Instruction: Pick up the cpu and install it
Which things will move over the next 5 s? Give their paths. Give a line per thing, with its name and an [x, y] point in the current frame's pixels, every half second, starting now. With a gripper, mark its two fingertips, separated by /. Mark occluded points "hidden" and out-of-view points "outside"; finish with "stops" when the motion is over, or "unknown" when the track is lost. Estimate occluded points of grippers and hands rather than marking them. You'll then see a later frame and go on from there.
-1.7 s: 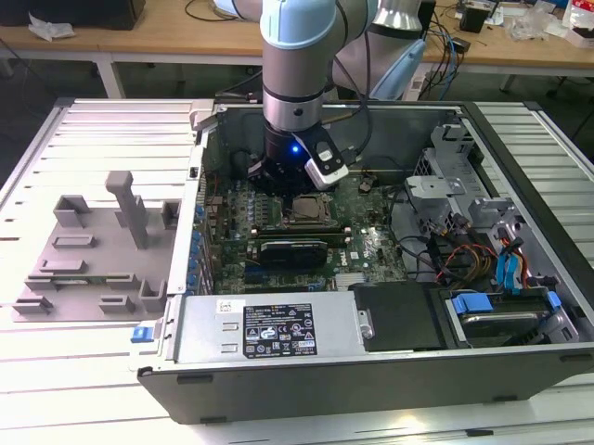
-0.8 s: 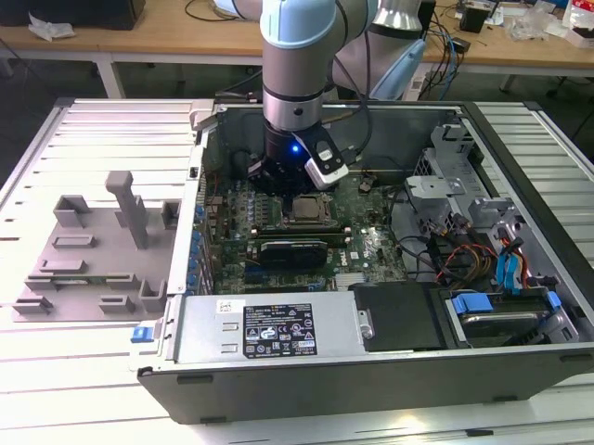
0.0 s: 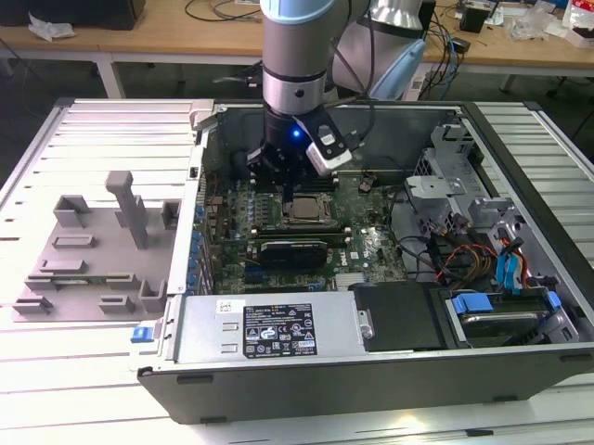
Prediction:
gripper: [288, 201]/[288, 201] [288, 192]/[288, 193] [290, 193]/[290, 193] [307, 194]/[307, 194] [310, 194]/[309, 194] [310, 194]/[309, 194] [310, 194]/[309, 194] [310, 190]/[310, 190] [311, 184]/[311, 184] [311, 184]/[311, 184] [304, 183]/[304, 183]

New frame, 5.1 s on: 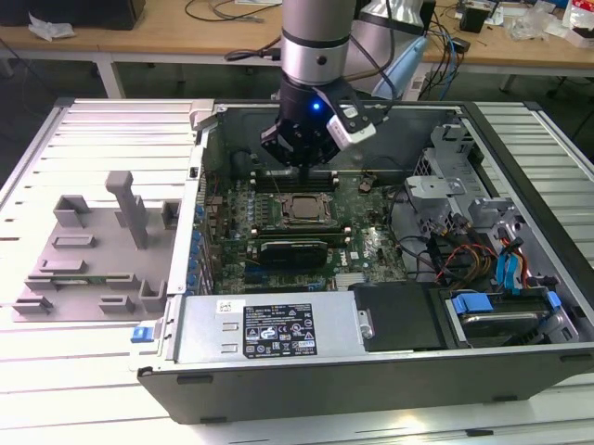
gripper: [302, 183]/[302, 183] [289, 183]/[289, 183] [276, 183]/[276, 183] [266, 183]/[266, 183] [258, 177]/[258, 177] [258, 173]/[258, 173] [258, 169]/[258, 169] [261, 171]/[261, 171] [282, 173]/[282, 173] [294, 175]/[293, 175] [297, 175]/[296, 175]

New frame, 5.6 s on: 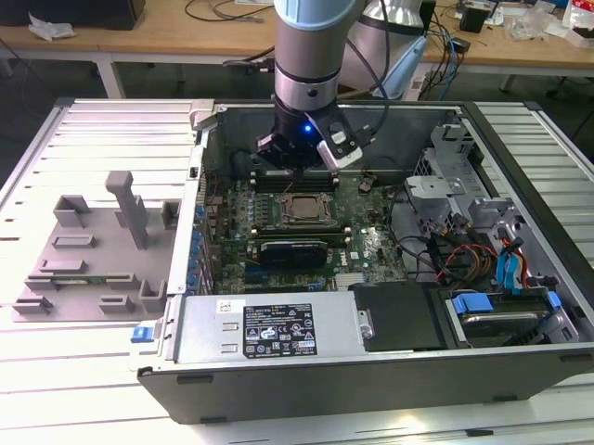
metal CPU socket lever: [291, 184] [293, 184] [294, 185] [295, 186] [296, 187] [297, 188] [298, 188] [300, 190] stops
gripper: [297, 181]/[297, 181] [297, 179]/[297, 179] [298, 181]/[297, 181] [301, 184]/[301, 184] [304, 185]/[304, 185] [305, 184]/[305, 184] [305, 182]/[304, 182] [306, 185]/[306, 185] stops

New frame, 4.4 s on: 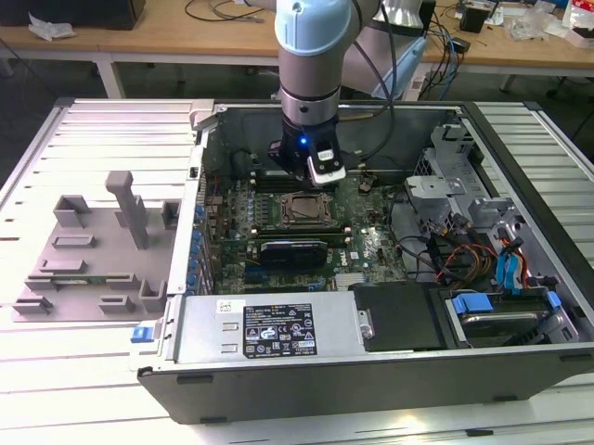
gripper: [308, 189]/[308, 189] [308, 187]/[308, 187] [308, 189]/[308, 189] [308, 192]/[308, 191] [308, 193]/[308, 193] [308, 193]/[308, 193] [308, 191]/[308, 191] [309, 189]/[308, 189] [310, 200]/[309, 200] [310, 209]/[310, 209] [311, 200]/[311, 200]

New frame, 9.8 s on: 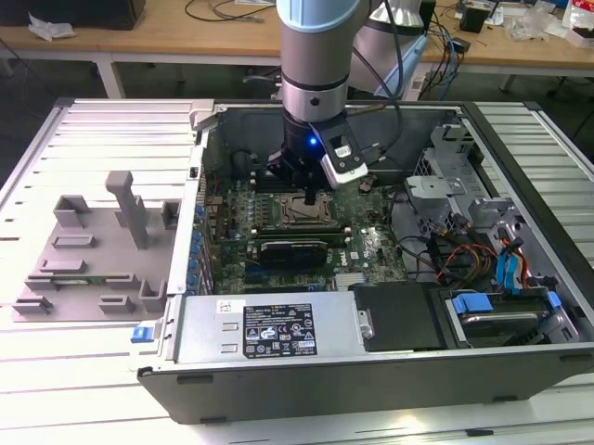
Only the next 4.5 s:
gripper: [311, 202]/[310, 202] [311, 205]/[311, 205] [311, 207]/[311, 207] [312, 211]/[311, 211] [312, 212]/[311, 212] [311, 214]/[311, 214] [308, 215]/[308, 215] [307, 216]/[306, 216] [305, 217]/[304, 217] [300, 219]/[300, 219]

